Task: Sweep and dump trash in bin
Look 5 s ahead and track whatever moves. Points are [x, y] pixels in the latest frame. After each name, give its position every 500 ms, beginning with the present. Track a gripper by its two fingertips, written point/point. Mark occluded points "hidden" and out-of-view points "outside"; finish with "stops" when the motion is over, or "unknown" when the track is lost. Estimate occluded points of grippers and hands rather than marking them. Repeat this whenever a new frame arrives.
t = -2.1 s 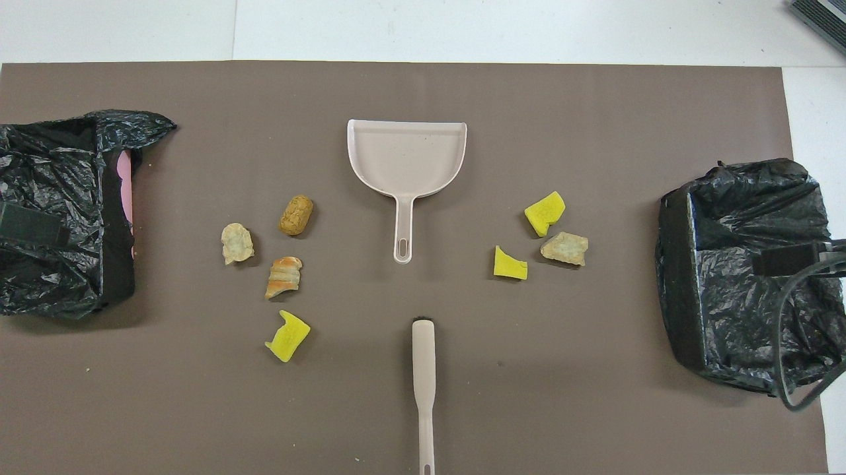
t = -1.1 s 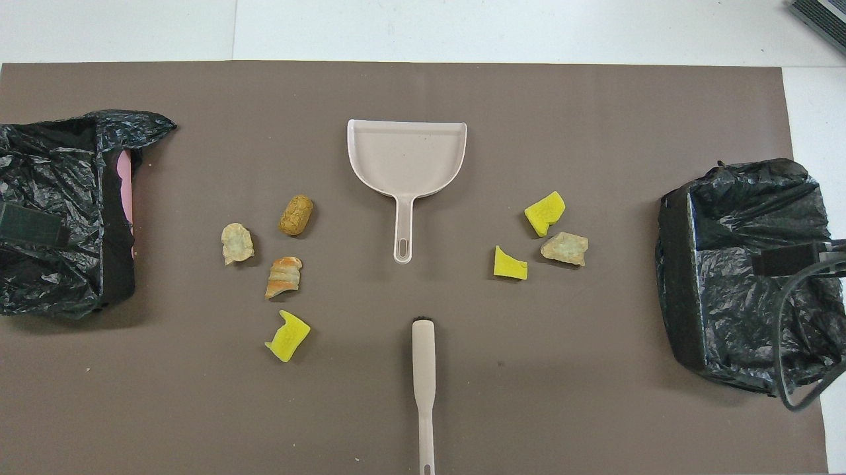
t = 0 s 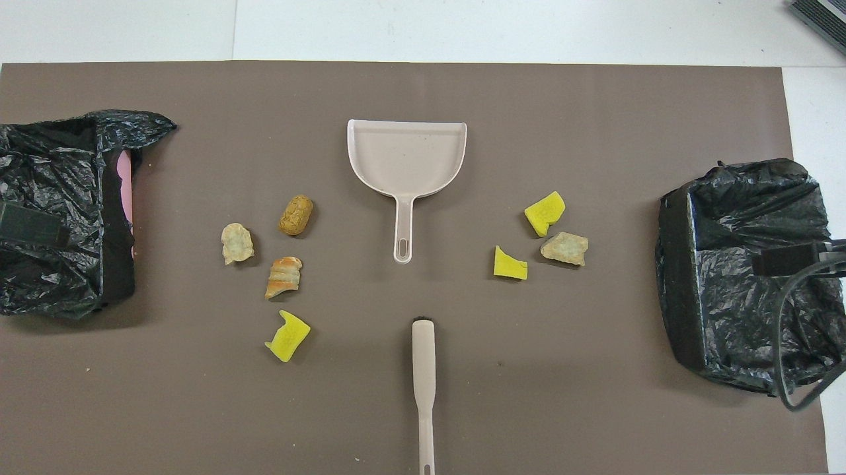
beige hand brush: [424, 393] [424, 393] [424, 393] [424, 393] [424, 393] [424, 393] [424, 393] [424, 393] [422, 395] [384, 401] [325, 389]
robot's left gripper: [58, 237]/outside [60, 237]/outside [94, 245]/[11, 231] [254, 305]/[181, 287] [379, 356]/[315, 343] [434, 420]/[379, 408] [450, 437]/[399, 428] [452, 441]/[406, 432] [426, 440]/[412, 438] [389, 457]/[374, 456] [329, 443]/[313, 443]
robot's right gripper: [837, 260]/[760, 264] [837, 260]/[760, 264] [837, 260]/[760, 264] [835, 253]/[758, 257] [810, 236]/[736, 240] [721, 196]/[656, 198] [613, 180]/[557, 176] [539, 191]/[487, 183] [483, 189]/[432, 181] [447, 196]/[399, 192] [430, 206]/[382, 206]

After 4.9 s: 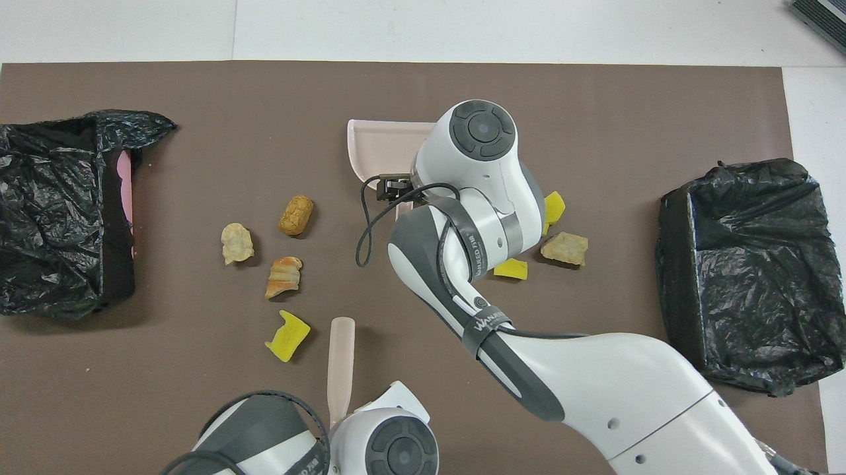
pale pink dustpan: [406, 166] [406, 166] [406, 166] [406, 166] [398, 165] [430, 158] [439, 225] [420, 272] [404, 280] stops
beige hand brush: [338, 393] [285, 378] [225, 354] [189, 314] [197, 300] [231, 304] [280, 322] [259, 336] [277, 385] [302, 394] [300, 346]
pale pastry piece: [237, 243] [237, 243] [237, 243] [237, 243] [237, 243] [250, 241] [285, 240] [282, 251] stops
orange striped croissant piece: [283, 276] [283, 276] [283, 276] [283, 276] [283, 276] [284, 276] [308, 276] stops
large yellow sponge scrap: [288, 336] [288, 336] [288, 336] [288, 336] [288, 336] [289, 336] [300, 337] [300, 339] [300, 339] [306, 332] [316, 317]
robot's left gripper: [343, 446]/[327, 446] [291, 431]/[274, 432] [237, 393]/[220, 395] [205, 348]/[188, 352] [214, 332]/[198, 336] [249, 337]/[234, 340] [297, 353]/[282, 355] [274, 368]/[258, 371] [304, 410]/[291, 420] [339, 410]/[329, 422] [329, 361]/[318, 372]
robot's right gripper: [439, 201]/[391, 199] [430, 225]/[382, 230] [423, 235]/[387, 239] [421, 226]/[389, 229] [416, 227]/[400, 229] [492, 210]/[477, 220] [516, 247]/[509, 264] [492, 280]/[488, 297] [471, 290]/[467, 307] stops

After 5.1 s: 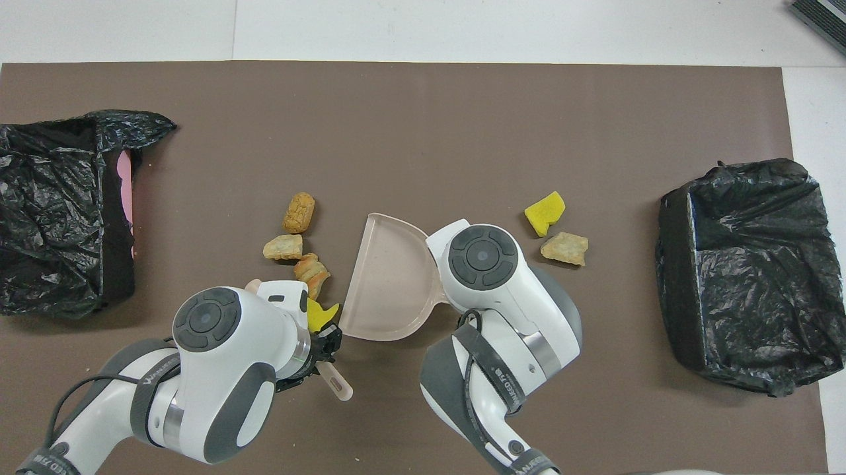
pale pink dustpan: [399, 281] [404, 286] [404, 286] [404, 286] [403, 288] [399, 289] [399, 289] [399, 289] [398, 290] [396, 292] [391, 298]
beige hand brush: [299, 335] [320, 330] [352, 328] [312, 290] [249, 245] [231, 230] [254, 242] [314, 278] [305, 275] [292, 283] [279, 337]
pale pastry piece: [283, 248] [287, 252] [290, 254] [291, 255] [293, 257] [293, 257] [293, 257] [329, 298] [330, 303] [330, 308] [333, 314]
brown nugget: [299, 212] [299, 212] [299, 212] [299, 212] [299, 212] [299, 212] [299, 212] [355, 245] [374, 256] [386, 267] [377, 273]
orange striped croissant piece: [311, 274] [335, 264] [380, 258] [387, 257] [387, 257] [385, 259] [385, 259] [385, 259] [401, 274] [413, 287] [410, 290]
large yellow sponge scrap: [319, 314] [348, 304] [385, 307] [386, 311] [386, 311] [381, 313] [381, 313] [381, 313] [382, 316] [384, 321] [385, 327]
robot's left gripper: [330, 356]/[319, 366] [340, 361]/[327, 365] [367, 363]/[353, 364] [320, 329]/[305, 328] [251, 285]/[237, 284] [228, 268]/[215, 264] [249, 278]/[236, 273] [312, 315]/[300, 310] [340, 324]/[328, 318] [293, 315]/[279, 312] [276, 375]/[261, 377]

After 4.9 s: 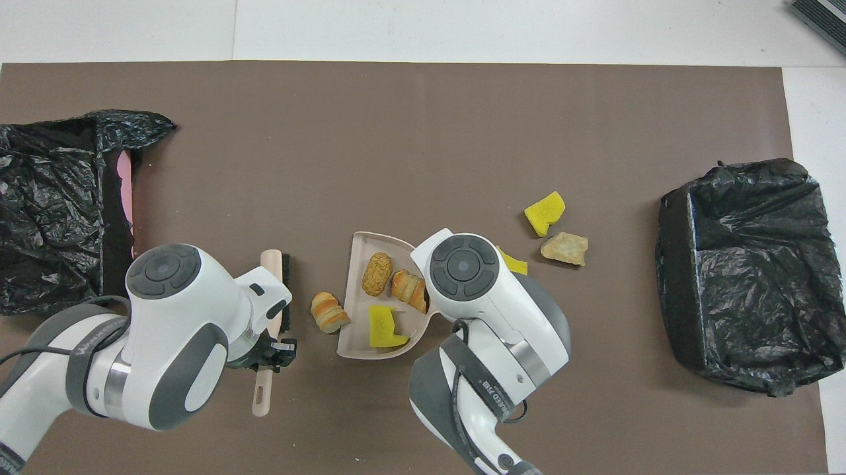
pale pink dustpan: [391, 298] [391, 298] [396, 294] [413, 281] [507, 249] [672, 237] [800, 260] [836, 284] [822, 294] [834, 294] [795, 259]
beige hand brush: [268, 329] [309, 363] [331, 369] [316, 358] [336, 382] [362, 414] [370, 424] stops
pale pastry piece: [329, 313] [346, 317] [374, 318] [387, 304] [471, 275] [624, 266] [747, 288] [780, 316] [718, 319] stops
brown nugget: [377, 273] [377, 273] [382, 269] [398, 255] [487, 221] [649, 208] [774, 231] [795, 257] [711, 259] [711, 259] hidden
orange striped croissant piece: [410, 290] [410, 290] [415, 287] [431, 274] [523, 245] [686, 238] [807, 256] [828, 276] [743, 290] [743, 290] hidden
large yellow sponge scrap: [385, 327] [385, 327] [400, 319] [414, 306] [504, 278] [663, 270] [789, 291] [818, 313] [753, 330] [758, 331] [762, 332]
robot's left gripper: [277, 363]/[262, 363] [315, 401]/[301, 402] [349, 400]/[334, 399] [322, 378]/[306, 380] [343, 426]/[327, 426] [375, 474]/outside [380, 472]/[365, 474] [394, 465]/[360, 466] [376, 356]/[318, 354] [264, 272]/[190, 264] [123, 270]/[35, 258]
robot's right gripper: [468, 298]/[466, 316] [469, 298]/[467, 316] [469, 298]/[467, 316] [476, 293]/[473, 311] [575, 260]/[571, 280] [786, 255]/[780, 276] outside outside outside outside outside

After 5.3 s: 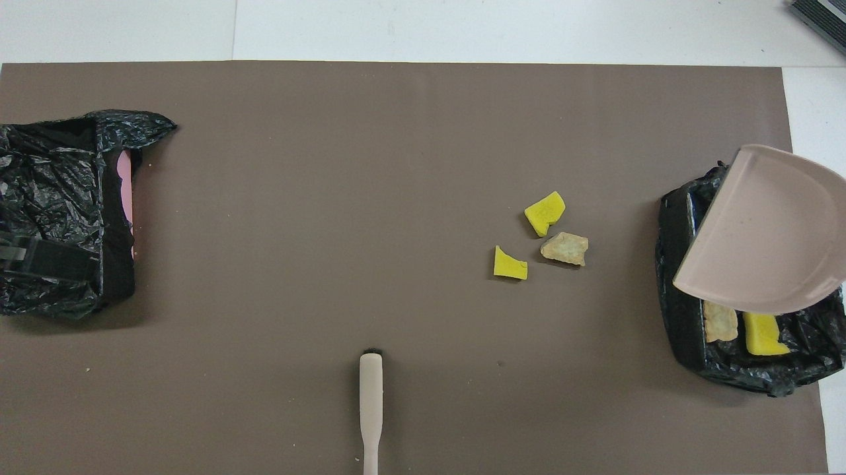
pale pink dustpan: [775, 240] [658, 195] [530, 175] [425, 172] [379, 180] [365, 181] stops
robot's left gripper: [86, 270]/outside [63, 270]/outside [63, 271]/outside [62, 271]/outside [62, 271]/outside [62, 271]/outside [62, 271]/outside [62, 272]/outside [57, 275]/outside [134, 249]/[55, 235] [246, 232]/[182, 221]
robot's right gripper: outside [735, 264]/[713, 279] [575, 249]/[554, 253] [429, 236]/[410, 235] [382, 256]/[364, 256] [375, 248]/[357, 248] [396, 249]/[349, 253] [402, 334]/[343, 344] [404, 437]/[346, 448] [402, 466]/outside outside

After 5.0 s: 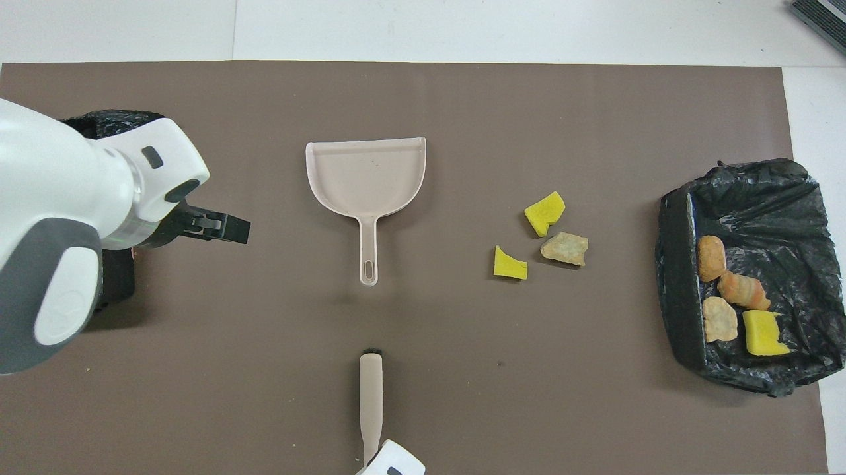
pale pink dustpan: [366, 186] [366, 186] [366, 186] [366, 186] [366, 186] [367, 178] [368, 212] [378, 248] [391, 275] [386, 281] [385, 280]
beige hand brush: [371, 422] [371, 422] [371, 420] [370, 417] [433, 382] [551, 320] [610, 279] [579, 270] [512, 277] [481, 284] [431, 302]
notched yellow sponge scrap: [545, 212] [545, 212] [545, 212] [545, 212] [545, 212] [545, 212] [545, 212] [518, 219] [478, 229] [445, 232] [393, 252]
small yellow sponge scrap: [509, 265] [509, 265] [509, 265] [509, 265] [509, 265] [509, 265] [509, 265] [485, 266] [449, 267] [412, 272] [366, 265]
beige bread chunk: [564, 248] [564, 248] [564, 248] [564, 248] [564, 248] [564, 248] [564, 248] [530, 255] [480, 265] [446, 269] [386, 294]
robot's left gripper: [236, 232]/[171, 221] [358, 241]/[304, 235] [382, 238]/[333, 236] [391, 240]/[343, 239] [391, 246]/[351, 245] [374, 239]/[357, 239] [331, 269]/[316, 259] [312, 283]/[303, 267] [322, 313]/[316, 296] stops
robot's right gripper: outside outside outside [383, 465]/[369, 468] [435, 435]/[420, 437] [564, 365]/[548, 366] [644, 302]/[628, 304] [601, 302]/[587, 305] [528, 312]/[515, 315] [493, 322]/[480, 324] [449, 343]/[436, 345]

